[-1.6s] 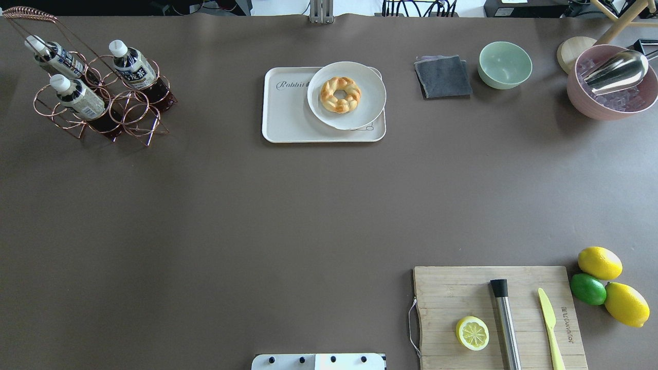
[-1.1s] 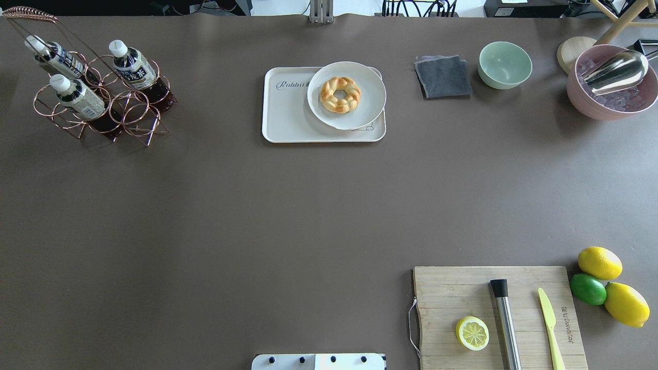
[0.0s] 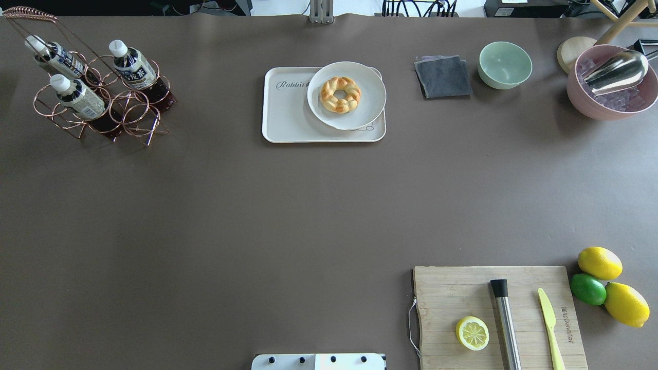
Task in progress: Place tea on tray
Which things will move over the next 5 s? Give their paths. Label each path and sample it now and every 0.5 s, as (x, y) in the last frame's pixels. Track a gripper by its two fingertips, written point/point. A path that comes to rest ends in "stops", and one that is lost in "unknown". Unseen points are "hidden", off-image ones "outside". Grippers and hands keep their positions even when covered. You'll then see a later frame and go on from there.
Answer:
tea bottle with white cap: (89, 107) (89, 107) (89, 107) (89, 107) (89, 107) (89, 107) (89, 107) (68, 74) (57, 63) (146, 121) (260, 164)
robot's left gripper: outside (1, 96)/(43, 103) (34, 97)/(74, 106) (43, 88)/(81, 100) (42, 76)/(77, 86) (45, 74)/(78, 83) (59, 83)/(73, 87) (26, 35)/(42, 38) (6, 20)/(25, 24) (114, 84)/(133, 86) (251, 137)/(270, 138)

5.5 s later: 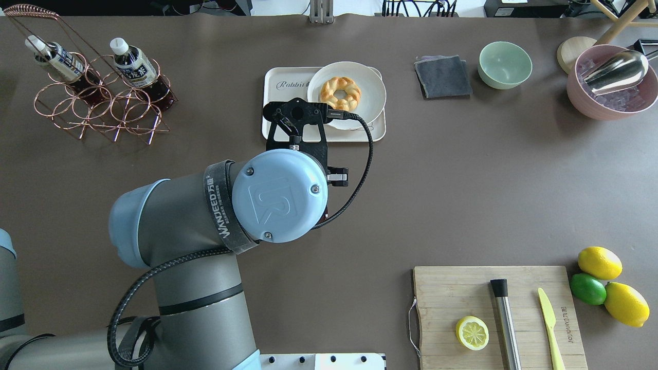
tea bottle with white cap: hidden hidden hidden hidden (316, 220) (316, 220) (316, 220) (316, 220) (316, 220) (302, 179) (286, 110)
robot's left gripper: (298, 173)/(316, 173) (305, 187)/(322, 188) (304, 193)/(321, 194) (297, 190)/(328, 193) (245, 131)/(282, 137) (133, 86)/(172, 97) (97, 79)/(135, 91) (90, 81)/(128, 94) (87, 84)/(126, 97) (87, 86)/(127, 98) (81, 98)/(120, 110)
robot's right gripper: outside outside outside outside (608, 91)/(646, 88) (425, 107)/(468, 114) (304, 171)/(355, 178) (288, 196)/(329, 201) (303, 204)/(323, 205) (299, 177)/(317, 177) (271, 76)/(288, 77)

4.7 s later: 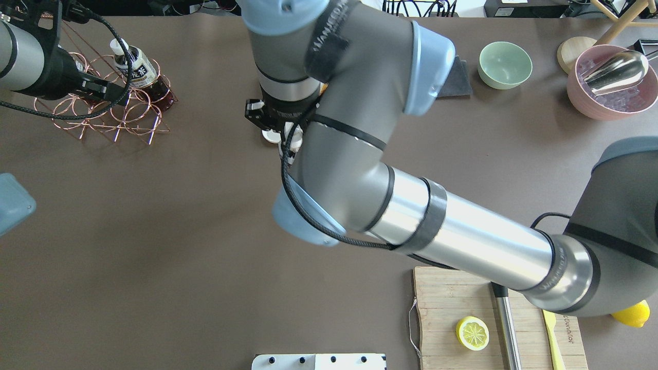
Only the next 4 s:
tea bottle with white cap: (293, 145) (282, 89) (283, 82) stops
robot's left gripper: (86, 87)/(126, 100) (80, 100)/(119, 113) (79, 100)/(119, 113) (75, 103)/(117, 116) outside/(43, 93) outside outside outside outside
robot's right gripper: (286, 143)/(304, 143) (267, 57)/(284, 58) (268, 49)/(283, 50) (260, 44)/(294, 47) (307, 30)/(351, 29) (443, 52)/(485, 45) (599, 86)/(639, 70) outside outside

